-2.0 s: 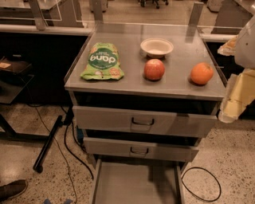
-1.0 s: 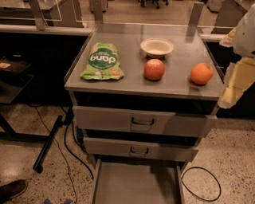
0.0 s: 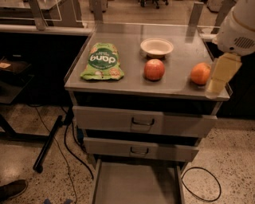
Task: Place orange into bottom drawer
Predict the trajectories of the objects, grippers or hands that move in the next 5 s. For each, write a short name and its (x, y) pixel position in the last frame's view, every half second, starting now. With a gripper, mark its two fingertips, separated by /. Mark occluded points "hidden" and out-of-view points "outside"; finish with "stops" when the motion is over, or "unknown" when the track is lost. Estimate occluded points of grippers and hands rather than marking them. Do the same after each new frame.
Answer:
orange: (202, 74) (202, 74) (202, 74) (202, 74) (202, 74) (202, 74) (202, 73) (203, 69) (202, 69) (203, 68) (203, 67)
robot gripper: (211, 96)/(213, 41) (196, 87)/(202, 38) (193, 85)/(200, 40) (199, 77)/(203, 40) (200, 80)/(206, 47) (202, 81)/(206, 54) (203, 83)/(206, 62) (203, 79)/(204, 65) (203, 78)/(204, 65) (204, 78)/(205, 63) (205, 77)/(206, 61)

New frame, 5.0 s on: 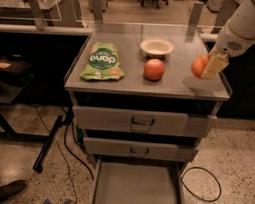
orange: (203, 67) (212, 79) (215, 104) (214, 114) (216, 131) (208, 157) (203, 165) (194, 171) (191, 174) (188, 178) (181, 186)
robot gripper: (205, 77)/(206, 61) (214, 89)/(215, 72) (217, 116)/(218, 97) (217, 126)/(217, 107) (218, 142)/(218, 124) (210, 167)/(211, 151) (205, 175)/(206, 159) (194, 179)/(197, 165) (191, 181)/(193, 168) (187, 185)/(189, 173) (179, 190)/(181, 180)

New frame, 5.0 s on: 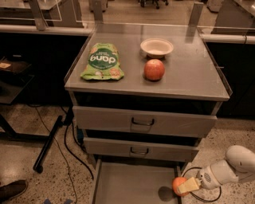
orange: (181, 186) (178, 189) (173, 192) (166, 195) (162, 197) (159, 197) (155, 193) (153, 192) (150, 194) (147, 195) (145, 195)
robot gripper: (179, 190)/(181, 180) (175, 192)/(177, 183) (170, 194)/(172, 186) (163, 196)/(165, 189) (159, 197)/(161, 191) (156, 197)/(158, 191) (153, 193)/(154, 188) (150, 192)/(152, 187) (147, 193)/(149, 188) (144, 194)/(146, 189) (142, 194)/(144, 190)

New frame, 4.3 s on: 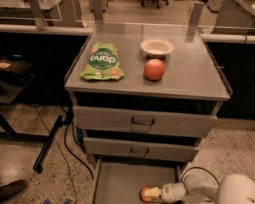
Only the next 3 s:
orange: (148, 194) (146, 195) (144, 196) (142, 197) stops
robot gripper: (145, 194)/(147, 189) (143, 194)/(145, 189) (141, 195)/(143, 190) (139, 195)/(141, 191) stops

